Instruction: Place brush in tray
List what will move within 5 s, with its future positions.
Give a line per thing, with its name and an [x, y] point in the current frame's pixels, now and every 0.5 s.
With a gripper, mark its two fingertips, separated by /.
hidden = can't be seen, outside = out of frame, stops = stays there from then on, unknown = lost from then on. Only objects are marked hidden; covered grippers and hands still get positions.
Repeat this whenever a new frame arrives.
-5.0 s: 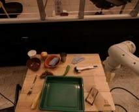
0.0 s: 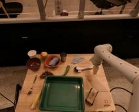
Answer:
white dish brush with black bristles: [85, 69] [85, 69] [85, 69] [85, 69] [85, 69] [86, 70] [87, 70] [89, 70] [89, 71] stops
robot's right gripper: [94, 74]/[90, 62] [93, 75]/[89, 63] [93, 75]/[89, 64] [93, 76]/[89, 65] [92, 76]/[90, 67] [93, 73]/[91, 69] [93, 70]/[93, 69] [95, 69]/[95, 68] [98, 68]/[97, 67] [98, 68]/[98, 68] [97, 70]/[97, 69]

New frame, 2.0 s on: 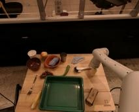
white dish brush with black bristles: [85, 69] [86, 70] [87, 70] [89, 70] [89, 71] [89, 71] [89, 71] [88, 73] [88, 74] [86, 76] [83, 79]
green plastic tray: [63, 93] [63, 93] [63, 93] [63, 93] [63, 93] [63, 93] [63, 93] [63, 93] [62, 94] [62, 95] [61, 97]
robot's right gripper: [92, 76]/[90, 67] [93, 73]/[91, 69] [93, 70]/[93, 69] [95, 69]/[95, 68] [98, 68]/[97, 67] [98, 68]/[98, 68] [97, 70]/[97, 69] [97, 73]/[95, 69] [94, 73]/[93, 71] [93, 75]/[92, 74] [90, 77]/[89, 76]

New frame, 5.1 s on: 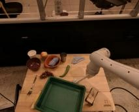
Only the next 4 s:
white dish brush with black bristles: [82, 79] [80, 78] [79, 75] [78, 74] [75, 76] [72, 79] [69, 83] [68, 86] [67, 88]
robot's right gripper: [89, 78]/[88, 76] [86, 77]/[85, 76] [87, 73]/[87, 72] [86, 72]/[85, 71] [83, 73]/[82, 72] [81, 74]/[80, 73] [77, 79]/[76, 78] [75, 82]/[74, 81] [75, 84]/[73, 83]

